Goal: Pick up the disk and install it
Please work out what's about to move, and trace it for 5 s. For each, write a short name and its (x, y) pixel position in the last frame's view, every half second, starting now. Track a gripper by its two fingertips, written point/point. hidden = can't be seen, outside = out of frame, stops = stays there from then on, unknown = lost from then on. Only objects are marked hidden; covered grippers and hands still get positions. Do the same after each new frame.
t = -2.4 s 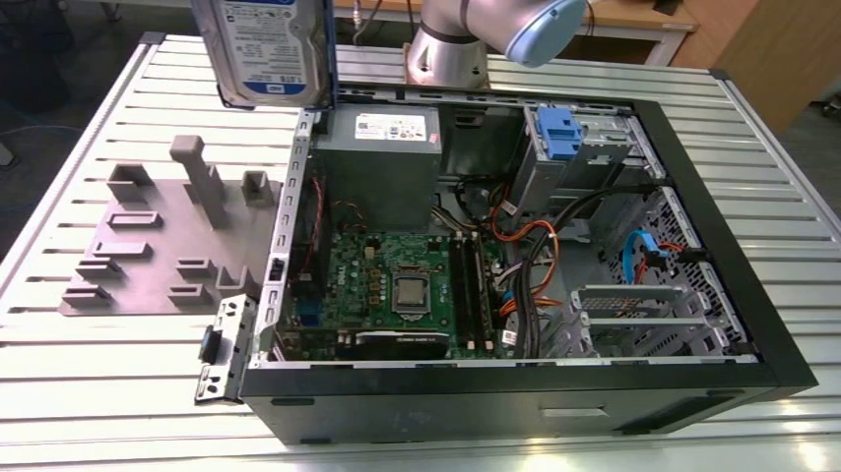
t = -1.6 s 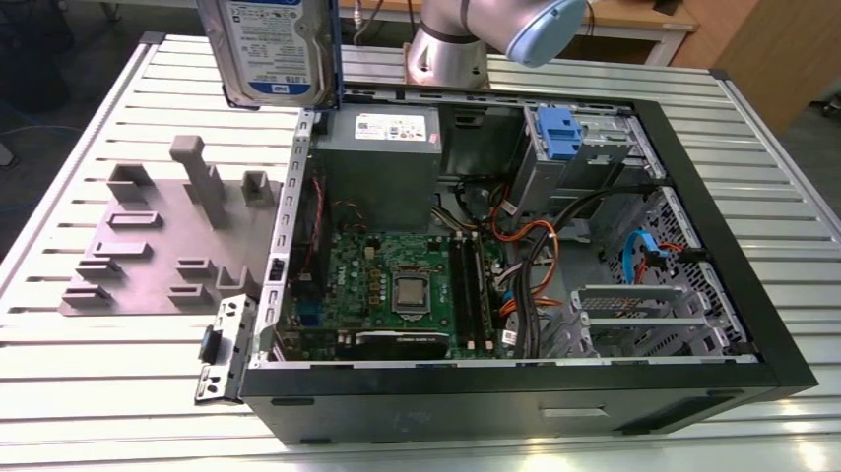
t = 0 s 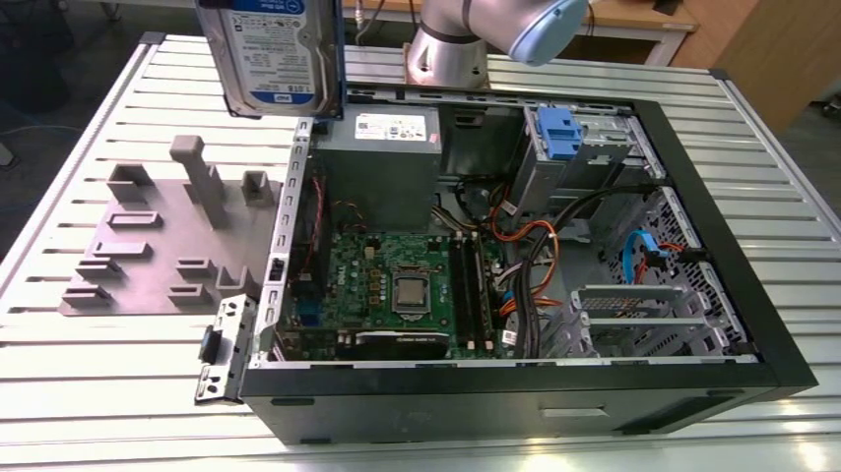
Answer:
hard disk in blue caddy: (273, 49) (280, 49) (286, 50) (293, 51) (299, 51) (304, 53) (309, 54) (314, 55) (316, 58) stops
gripper: outside/(222, 3) outside/(231, 4) outside/(241, 5) outside/(248, 5) outside/(250, 6) outside/(249, 9) outside/(256, 10) outside/(267, 11) outside/(268, 13) (273, 1)/(267, 19) (277, 4)/(271, 22)

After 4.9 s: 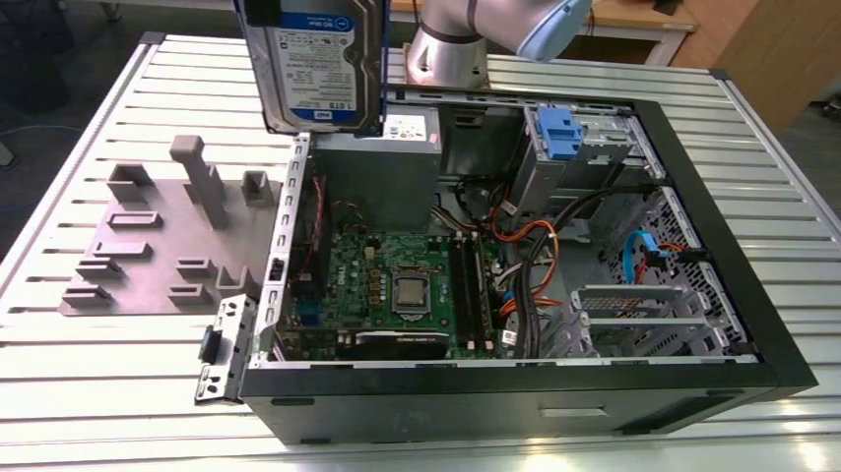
hard disk in blue caddy: (317, 64) (327, 65) (336, 66) (342, 67) (346, 67) (351, 68) (355, 68) (360, 68) (362, 71) (361, 77) (365, 79)
gripper: (275, 3)/(269, 21) (286, 4)/(281, 23) (298, 5)/(293, 24) (301, 6)/(297, 24) (302, 6)/(298, 24) (306, 6)/(302, 24) (312, 7)/(308, 25) (320, 7)/(316, 25) (321, 10)/(317, 28) (319, 17)/(316, 36) (322, 19)/(318, 38)

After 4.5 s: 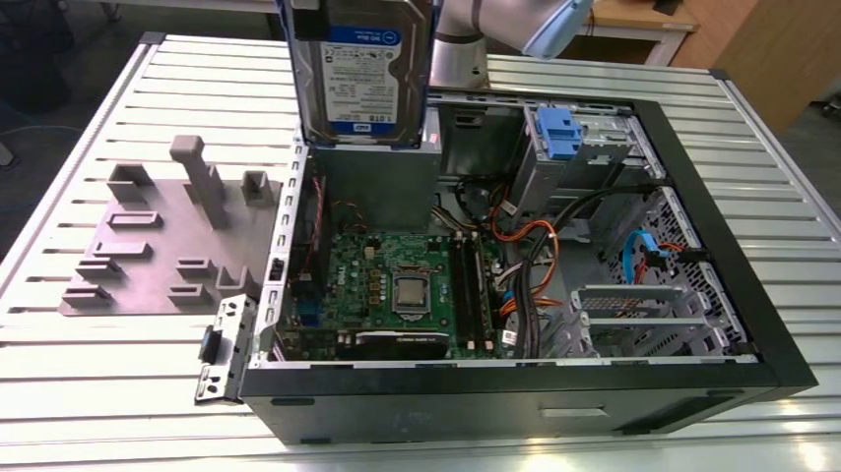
hard disk in blue caddy: (361, 77) (365, 79) (369, 80) (370, 80) (372, 80) (374, 80) (378, 80) (382, 81) (386, 81) (388, 82) (400, 83)
gripper: (319, 17)/(316, 36) (322, 19)/(318, 38) (327, 19)/(324, 39) (328, 19)/(325, 39) (329, 19)/(326, 39) (332, 20)/(329, 39) (338, 20)/(336, 39) (344, 21)/(342, 40) (346, 21)/(344, 40) (346, 23)/(344, 43) (356, 24)/(354, 44)

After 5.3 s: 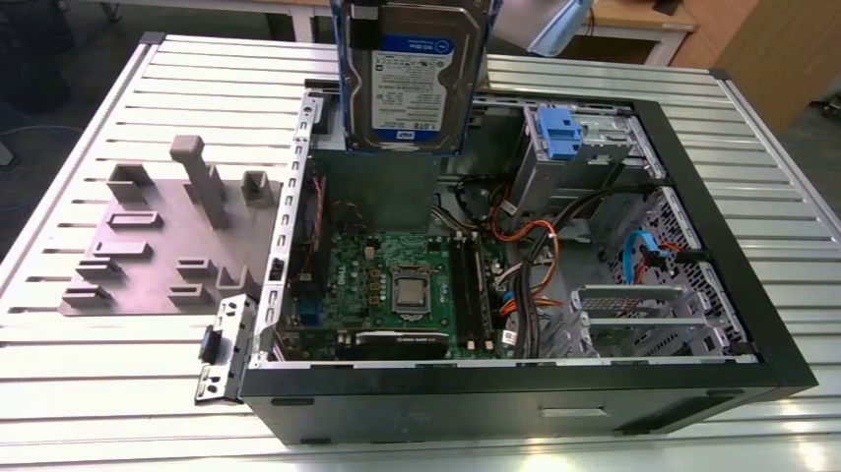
hard disk in blue caddy: (410, 84) (422, 85) (431, 85) (436, 86) (440, 87) (443, 89) (448, 91) (454, 91) (460, 92) (466, 93) (469, 95)
gripper: (368, 25)/(367, 45) (382, 26)/(381, 45) (392, 27)/(392, 46) (397, 27)/(398, 47) (399, 30)/(399, 50) (401, 34)/(402, 54) (413, 35)/(414, 55) (425, 36)/(426, 56) stops

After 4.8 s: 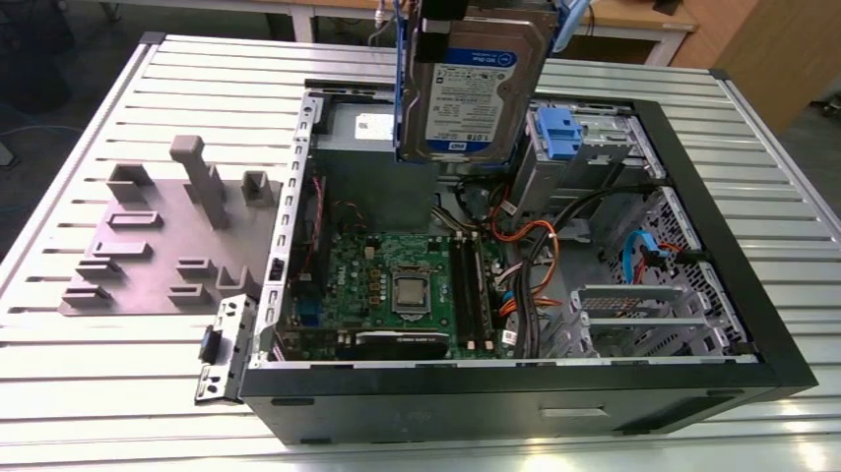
hard disk in blue caddy: (469, 93) (470, 97) (470, 101) (471, 106) (472, 110) (472, 112) (475, 120) (478, 132) (481, 142) (490, 147) (502, 148)
gripper: (429, 38)/(431, 58) (430, 40)/(432, 61) (430, 45)/(432, 66) (431, 50)/(433, 72) (431, 55)/(433, 77) (431, 57)/(433, 79) (432, 64)/(434, 87) (433, 77)/(435, 101) (435, 89)/(437, 114) (439, 93)/(442, 118) (455, 94)/(459, 119)

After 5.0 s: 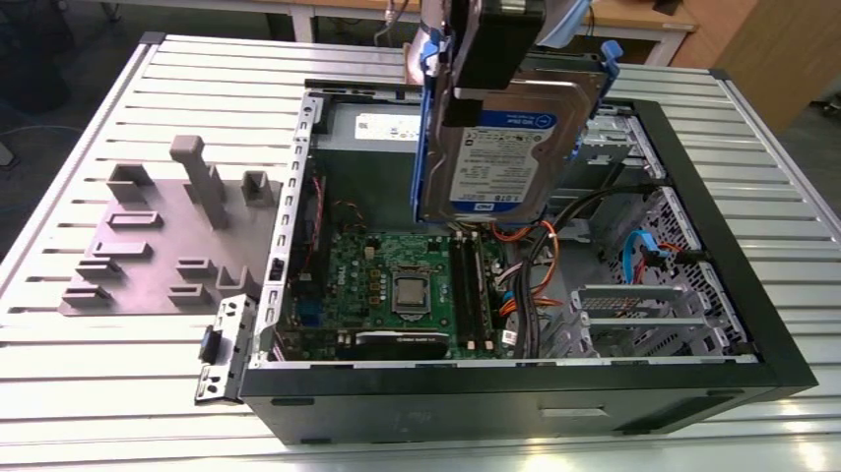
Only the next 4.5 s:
hard disk in blue caddy: (502, 148) (507, 148) (509, 148) (509, 148) (512, 155) (515, 163) (528, 168) (540, 174) (543, 182) (545, 187)
gripper: (455, 94)/(459, 119) (463, 95)/(467, 120) (463, 95)/(468, 120) (463, 95)/(468, 120) (464, 97)/(468, 123) (467, 108)/(472, 135) (489, 112)/(495, 139) (494, 120)/(501, 148) (498, 132)/(504, 161) (498, 135)/(505, 164)

